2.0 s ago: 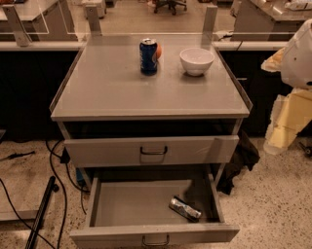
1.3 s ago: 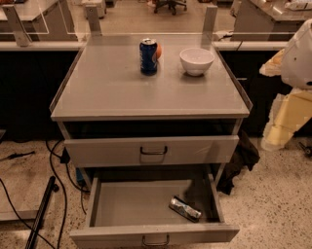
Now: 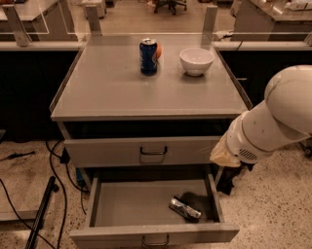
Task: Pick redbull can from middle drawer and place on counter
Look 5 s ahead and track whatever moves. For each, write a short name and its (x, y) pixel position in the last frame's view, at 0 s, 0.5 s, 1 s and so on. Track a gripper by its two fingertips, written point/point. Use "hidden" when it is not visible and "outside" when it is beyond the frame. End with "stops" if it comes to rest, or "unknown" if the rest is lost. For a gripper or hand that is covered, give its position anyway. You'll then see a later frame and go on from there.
robot gripper: (222, 164)/(212, 158) (216, 180)/(208, 173) (210, 191)/(203, 184) (204, 201)/(196, 193) (199, 210)/(190, 202) (198, 209)/(189, 201) (193, 207)/(185, 199) (185, 207)/(179, 199) (180, 207)/(178, 199) (176, 209)/(181, 198) (174, 214)/(184, 197)

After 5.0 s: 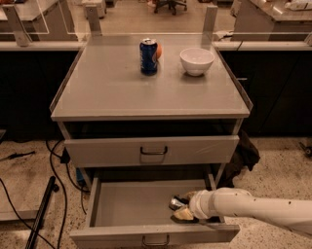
silver Red Bull can: (185, 209) (185, 209) (185, 209) (185, 209) (185, 210) (185, 207) (188, 198) (188, 195) (188, 197) (188, 193) (189, 171)
robot gripper: (174, 214)/(184, 197) (174, 217)/(186, 198) (174, 217)/(186, 198) (175, 214)/(184, 199) (175, 213)/(182, 200) (175, 210)/(183, 197) (177, 202)/(185, 189) (179, 199)/(186, 184) (178, 201)/(185, 185) (178, 197)/(184, 181) (178, 178)/(182, 160)

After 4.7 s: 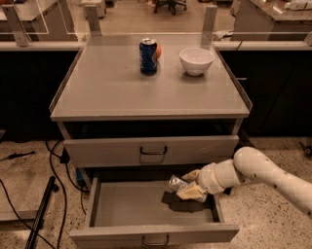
silver Red Bull can: (188, 189) (189, 162) (189, 150) (188, 140) (186, 120) (179, 106) (172, 92) (169, 91) (168, 93) stops
robot gripper: (177, 195)/(183, 178) (179, 170)/(182, 151) (178, 159)/(181, 139) (177, 149)/(179, 129) (175, 131)/(176, 108) (169, 117)/(170, 95) (163, 103)/(164, 82) (160, 101)/(161, 80) (158, 103)/(160, 82) stops

